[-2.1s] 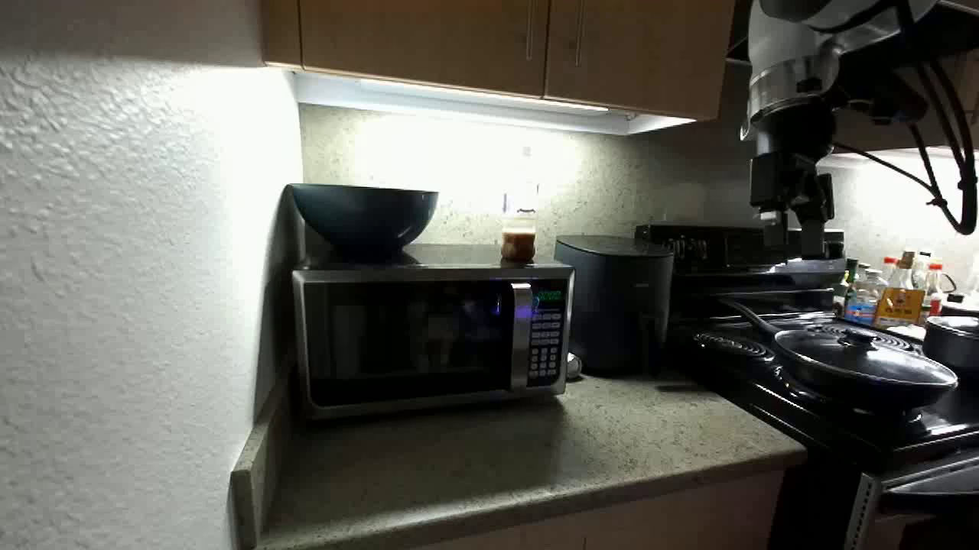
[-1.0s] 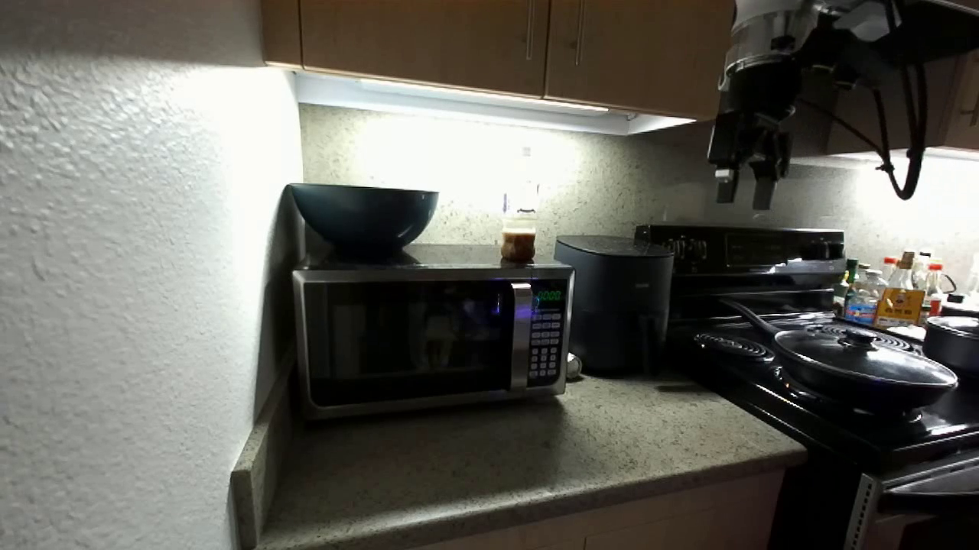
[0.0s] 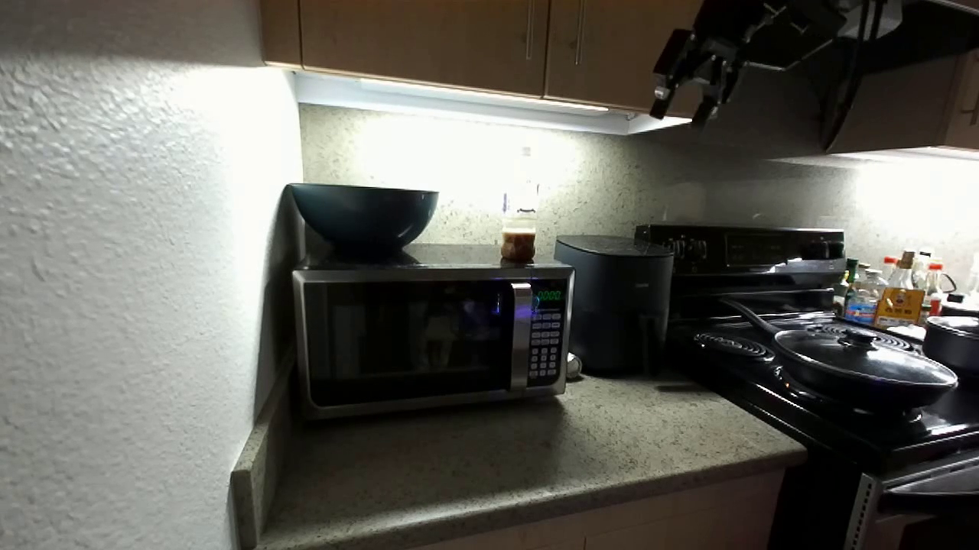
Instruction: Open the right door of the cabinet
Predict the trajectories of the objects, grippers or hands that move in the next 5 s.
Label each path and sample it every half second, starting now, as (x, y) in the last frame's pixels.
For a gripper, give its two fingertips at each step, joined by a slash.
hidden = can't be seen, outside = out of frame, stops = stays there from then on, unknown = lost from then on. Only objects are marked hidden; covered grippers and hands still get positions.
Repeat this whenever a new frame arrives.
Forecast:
gripper: (694, 131)/(657, 120) (661, 68)/(622, 49) (648, 52)/(611, 31) (625, 32)/(590, 8) (618, 26)/(583, 2) (600, 29)/(574, 13) (585, 24)/(576, 19) (589, 21)/(582, 18) outside outside (632, 15)/outside

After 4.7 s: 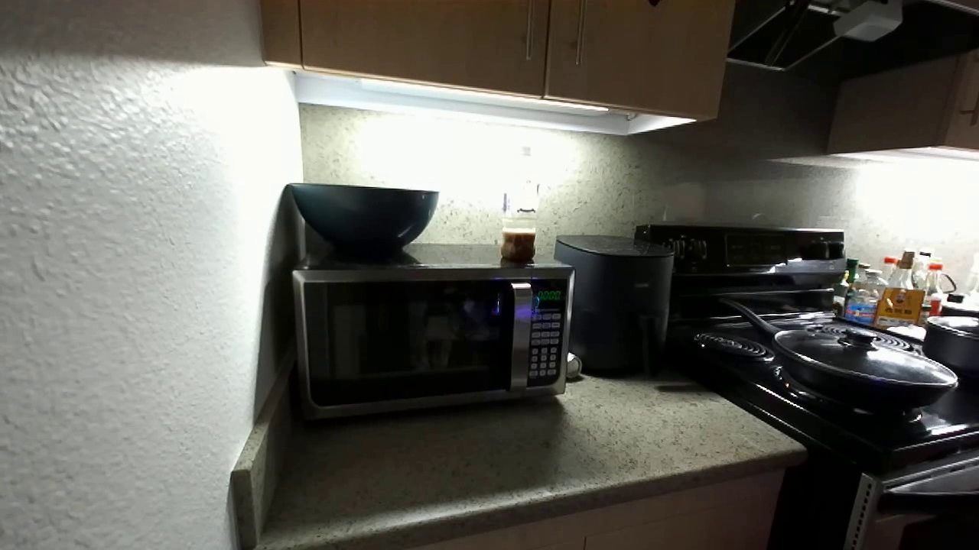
wooden cabinet door with metal handle: (638, 53) (638, 53) (638, 53) (638, 53) (638, 53) (638, 53) (640, 53) (648, 52) (652, 52) stops
gripper: (651, 4)/outside (629, 18)/outside (626, 20)/outside (611, 28)/(575, 8) (595, 31)/(569, 19) (580, 27)/(573, 23) (585, 24)/(579, 20) (608, 14)/(601, 10) (610, 13)/(603, 9) (620, 10)/(612, 7) (636, 4)/(628, 1)

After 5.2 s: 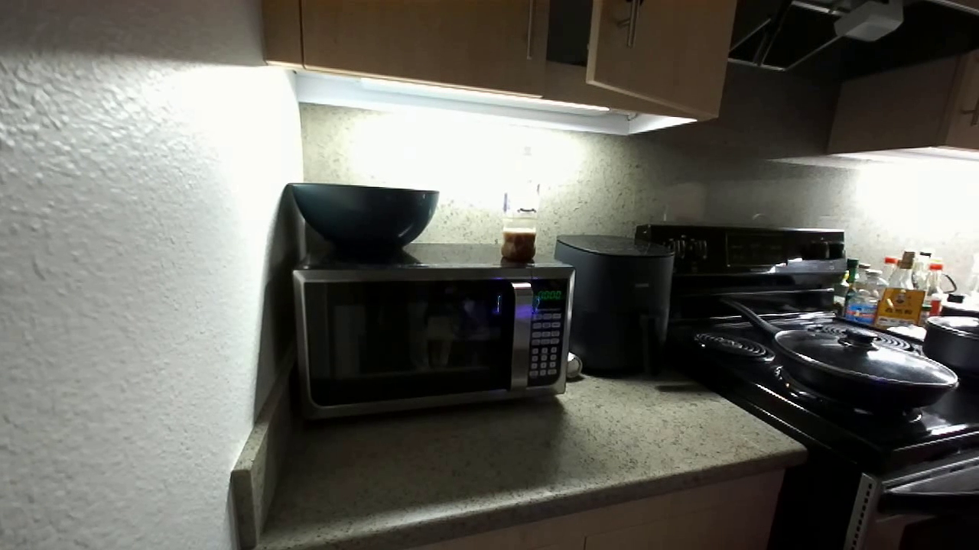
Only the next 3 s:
wooden cabinet door with metal handle: (659, 50) (665, 50) (682, 49) (691, 48) (701, 47) (704, 47) (713, 49)
gripper: (635, 4)/(627, 1) (646, 1)/outside outside outside outside outside outside

